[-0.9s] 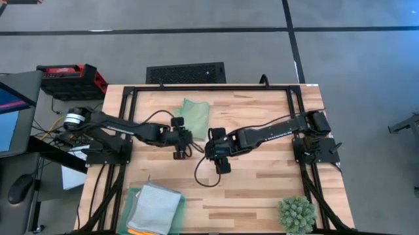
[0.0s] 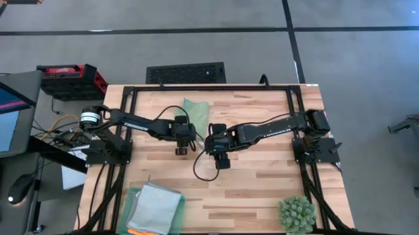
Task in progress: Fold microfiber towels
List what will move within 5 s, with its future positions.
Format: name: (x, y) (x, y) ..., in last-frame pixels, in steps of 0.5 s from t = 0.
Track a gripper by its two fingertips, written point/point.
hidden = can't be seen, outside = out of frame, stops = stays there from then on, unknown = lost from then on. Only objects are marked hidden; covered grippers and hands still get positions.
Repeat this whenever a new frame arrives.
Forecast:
light green microfiber towel: (192, 120) (192, 121) (192, 121) (180, 141) (168, 160) (159, 183) (156, 197) (154, 202) (152, 206) stops
robot's left gripper: (189, 133)/(189, 140) (188, 134)/(188, 140) (185, 137)/(185, 138) (177, 140)/(177, 141) (163, 160)/(163, 160) (150, 190)/(150, 190) (142, 212)/(142, 212) (141, 232)/(141, 232) (143, 231)/(143, 232) (140, 229)/outside (151, 219)/(149, 228)
robot's right gripper: (213, 153)/(212, 142) (214, 153)/(213, 142) (214, 153)/(213, 142) (218, 153)/(217, 142) (219, 150)/(218, 138) (219, 143)/(221, 131) (219, 146)/(221, 134) (219, 150)/(221, 137) (220, 159)/(221, 146) (221, 160)/(222, 147) (229, 171)/(226, 158)

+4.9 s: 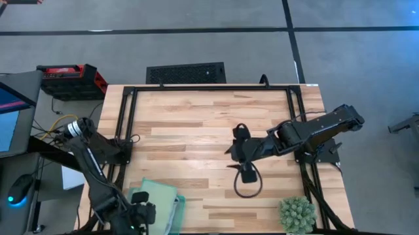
robot's left gripper: (148, 223)/(146, 232) (161, 182)/(160, 185) (157, 147)/(157, 147) (151, 133)/(151, 133) (148, 130)/(148, 130) (154, 133)/(154, 133) (160, 140)/(160, 140) stops
robot's right gripper: (227, 166)/(225, 152) (233, 176)/(228, 163) (245, 158)/(245, 156) (255, 139)/(255, 138) (259, 143)/(258, 142) (261, 140)/(261, 140) (260, 141)/(260, 141) stops

